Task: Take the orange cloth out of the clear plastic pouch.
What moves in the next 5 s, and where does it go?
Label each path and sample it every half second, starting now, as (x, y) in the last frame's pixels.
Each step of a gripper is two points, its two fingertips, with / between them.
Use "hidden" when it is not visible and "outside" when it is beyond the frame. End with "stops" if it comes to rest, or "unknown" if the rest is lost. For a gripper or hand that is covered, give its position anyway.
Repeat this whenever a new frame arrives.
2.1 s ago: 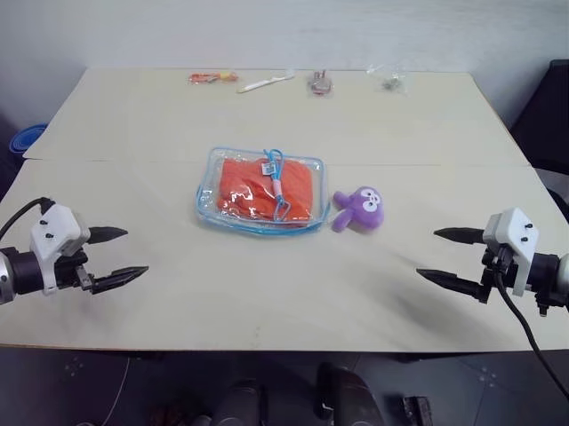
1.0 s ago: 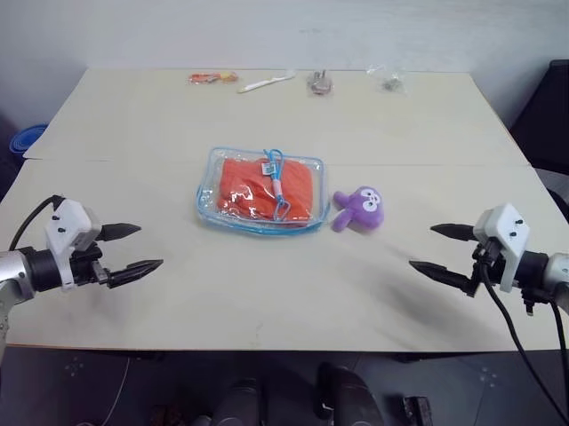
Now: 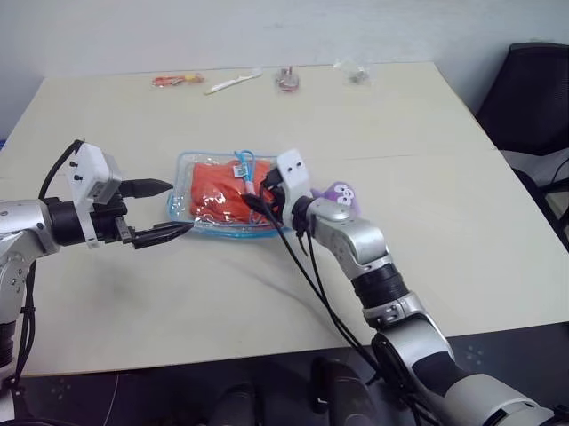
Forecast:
clear plastic pouch with blue trim: (235, 194) (234, 195) (245, 193) (252, 193) (257, 192) (263, 191) (261, 191) (262, 194) (265, 209) (260, 211) (260, 211)
orange cloth: (237, 193) (237, 193) (249, 191) (255, 190) (259, 190) (265, 188) (264, 188) (265, 192) (269, 208) (264, 209) (264, 209)
blue cord bundle with pink band: (249, 186) (253, 183) (317, 182) (466, 242) (462, 247) (472, 254) hidden (472, 254) hidden hidden hidden
purple plush toy: (336, 202) (335, 203) (343, 205) (347, 206) (352, 206) (359, 208) (358, 208) (359, 208) (359, 212) (356, 221) (356, 221)
left gripper: (173, 186)/(194, 225) (182, 181)/(203, 219) (236, 183)/(252, 223) (304, 194)/(308, 242) (288, 197)/(290, 243) (229, 197)/(230, 241) (202, 191)/(201, 227) (209, 206)/(209, 218) (214, 236)/(213, 240) (206, 232)/(205, 243) (196, 221)/(196, 263)
right gripper: (261, 183)/(241, 196) (257, 187)/(245, 199) (320, 189)/(317, 193) (475, 239)/(463, 245) (479, 222)/(440, 247) (373, 217)/(353, 264) (361, 217)/(342, 266) (362, 217)/(342, 266) (371, 224)/(354, 272) (371, 232)/(355, 280) (372, 229)/(356, 276)

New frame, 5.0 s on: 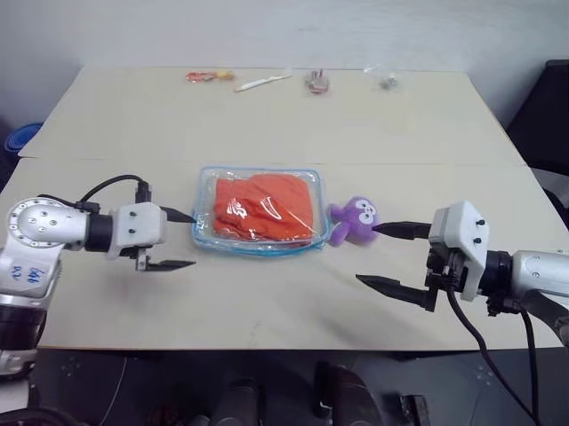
purple plush toy: (356, 221) (353, 221) (349, 221) (348, 262) (318, 287) (299, 283) (304, 283) stops
left gripper: (196, 221)/(196, 263) (233, 194)/(233, 246) (247, 199)/(246, 253) (259, 201)/(257, 254) (262, 200)/(259, 253) (266, 203)/(260, 256) (277, 216)/(268, 269) (305, 242)/(289, 292) (307, 256)/(290, 309) (306, 266)/(287, 316) (317, 278)/(292, 318)
right gripper: (372, 229)/(356, 276) (369, 207)/(353, 240) (362, 218)/(355, 231) (365, 256)/(362, 267) (335, 284)/(332, 296) (306, 276)/(300, 303) (325, 249)/(317, 292) (339, 206)/(332, 252) (312, 213)/(310, 244) (308, 232)/(309, 236) (310, 233)/(311, 237)

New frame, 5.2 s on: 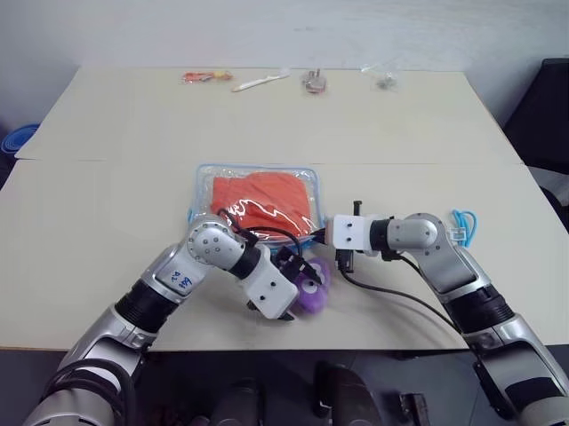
clear plastic pouch with blue trim: (257, 208) (262, 208) (272, 206) (280, 213) (277, 226) (276, 228) (281, 227) (283, 227) (285, 224) (287, 220) (289, 217)
orange cloth: (261, 206) (265, 207) (274, 204) (283, 213) (281, 222) (279, 224) (283, 224) (286, 224) (288, 221) (290, 218) (292, 215)
purple plush toy: (303, 286) (281, 282) (252, 267) (188, 256) (170, 261) (185, 268) (193, 267) (193, 267) (196, 265) (200, 262) (204, 260)
left gripper: (321, 283)/(294, 319) (288, 282)/(280, 292) (256, 267)/(253, 272) (187, 249)/(184, 259) (166, 252)/(166, 264) (172, 245)/(175, 284) (225, 211)/(223, 261) (248, 225)/(235, 269) (253, 229)/(240, 265) (255, 228)/(246, 255) (256, 232)/(252, 241)
right gripper: (310, 233)/(311, 238) (314, 237)/(315, 241) (320, 238)/(321, 243) (333, 244)/(334, 249) (338, 247)/(338, 252) (336, 241)/(339, 278) (344, 241)/(339, 294) (352, 242)/(338, 294) (354, 241)/(338, 291) (354, 239)/(337, 289) (354, 236)/(336, 287)

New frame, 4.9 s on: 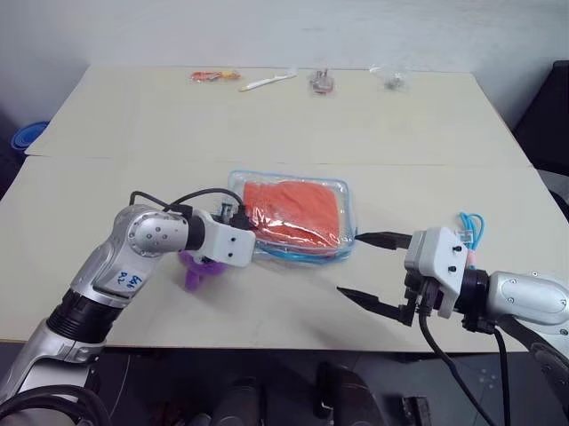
clear plastic pouch with blue trim: (289, 217) (292, 218) (294, 218) (294, 219) (295, 220) (297, 220) (295, 220) (294, 220) (299, 219) (304, 218) (306, 218)
orange cloth: (292, 216) (293, 216) (294, 217) (294, 217) (293, 216) (291, 215) (289, 219) (293, 231) (309, 246) (325, 261) (350, 266)
purple plush toy: (203, 260) (211, 260) (216, 260) (216, 261) (215, 262) (215, 263) (214, 263) (215, 265) (220, 272) (225, 279) (228, 281)
left gripper: (257, 227)/(251, 247) (259, 224)/(256, 230) (260, 217)/(259, 222) (259, 219)/(257, 224) (260, 221)/(258, 225) (264, 219)/(262, 224) (267, 214)/(265, 220) (270, 213)/(268, 220) (272, 214)/(268, 225) (274, 216)/(269, 231) (283, 209)/(276, 236)
right gripper: (354, 237)/(337, 288) (345, 241)/(329, 285) (320, 242)/(314, 262) (311, 238)/(300, 259) (308, 230)/(289, 258) (302, 221)/(281, 247) (295, 230)/(280, 246) (299, 246)/(295, 251) (325, 245)/(321, 256) (352, 244)/(346, 261) (386, 240)/(378, 262)

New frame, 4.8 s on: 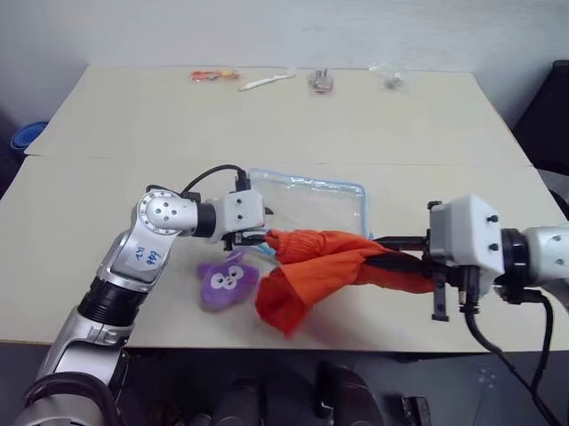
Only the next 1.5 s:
orange cloth: (331, 272) (379, 257) (427, 242) (466, 230)
left gripper: (274, 213)/(268, 238) (296, 203)/(289, 234) (318, 193)/(311, 230) (333, 185)/(325, 228)
right gripper: (372, 241)/(365, 261) (408, 240)/(398, 263) (445, 239)/(431, 264) (487, 233)/(462, 264)

